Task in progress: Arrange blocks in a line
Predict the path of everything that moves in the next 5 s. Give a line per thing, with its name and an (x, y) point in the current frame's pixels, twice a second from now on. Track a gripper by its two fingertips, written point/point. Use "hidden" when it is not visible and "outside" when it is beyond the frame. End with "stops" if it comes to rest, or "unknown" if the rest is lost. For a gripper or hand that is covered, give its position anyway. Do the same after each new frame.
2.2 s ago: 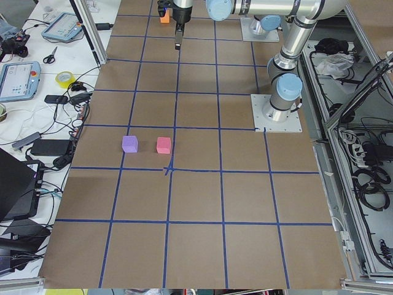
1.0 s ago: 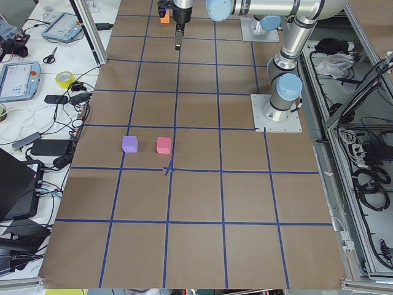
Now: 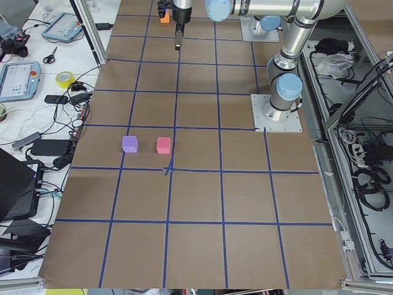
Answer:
orange block: (165, 17) (165, 17) (165, 17) (165, 17) (165, 17) (165, 17) (165, 17) (164, 15) (163, 13) (162, 16) (161, 31)
robot's right gripper: outside outside outside outside (162, 7)/outside (162, 14)/(162, 6) (164, 17)/(163, 10) (165, 19)/(164, 13) (162, 16)/(163, 11) (161, 17)/(162, 12) (160, 31)/(161, 27)

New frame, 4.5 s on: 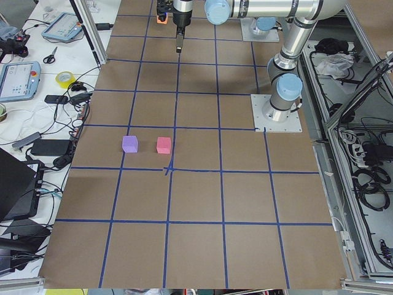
orange block: (162, 17) (160, 32) (158, 44) (155, 55) (154, 60) stops
robot's right gripper: (161, 18)/(162, 13) (160, 33)/(161, 28) (156, 48)/(156, 43) (154, 60)/(154, 55) (153, 64)/(154, 59) (153, 64)/(154, 59) (152, 62)/(153, 53) (151, 40)/(152, 31) (159, 6)/outside outside outside

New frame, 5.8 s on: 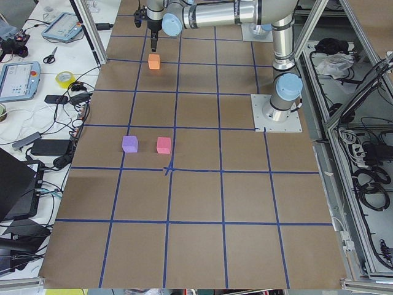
orange block: (154, 61) (154, 61) (154, 61) (153, 60) (146, 63) (137, 81) (134, 105) (136, 124) (138, 135) (141, 138) (144, 141)
robot's left gripper: (154, 52)/(155, 40) (155, 60)/(155, 48) (156, 64)/(155, 53) (154, 65)/(154, 58) (145, 67)/(145, 60) (134, 92)/(135, 84) (134, 119)/(135, 111) (134, 134)/(136, 125) (137, 141)/(139, 131) (140, 143)/(142, 133) (143, 147)/(145, 137)

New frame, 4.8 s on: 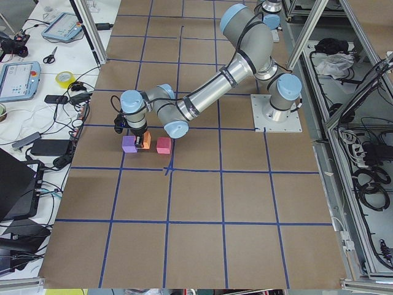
robot's left gripper: (142, 146)/(143, 136) (144, 147)/(145, 138) (145, 148)/(146, 138) (145, 148)/(147, 139) (145, 149)/(147, 139) (145, 150)/(147, 140) (144, 152)/(146, 136) (144, 137)/(147, 122) (154, 93)/(156, 79) (166, 52)/(169, 40) (173, 40)/(176, 28)

